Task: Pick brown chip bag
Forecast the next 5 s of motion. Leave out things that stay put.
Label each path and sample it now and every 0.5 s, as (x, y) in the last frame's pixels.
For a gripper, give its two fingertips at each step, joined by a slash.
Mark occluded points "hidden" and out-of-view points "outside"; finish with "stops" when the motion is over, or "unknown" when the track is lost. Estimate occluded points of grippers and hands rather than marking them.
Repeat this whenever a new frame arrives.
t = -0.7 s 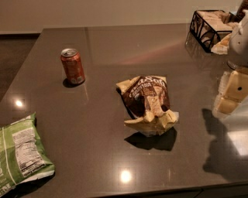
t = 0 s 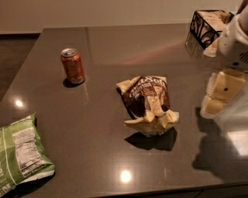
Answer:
brown chip bag: (148, 105) (148, 105) (148, 105) (148, 105) (148, 105) (149, 103) (150, 100) (153, 95) (158, 87) (156, 74) (152, 68)
robot gripper: (205, 116)/(204, 53) (180, 117)/(187, 61) (155, 117)/(170, 70) (144, 119)/(159, 75) (133, 121)/(148, 81) (133, 115)/(146, 87) (140, 107)/(147, 92) (149, 97)/(152, 92) (156, 85)/(158, 80) (154, 73)/(156, 69) (150, 66)/(153, 62)

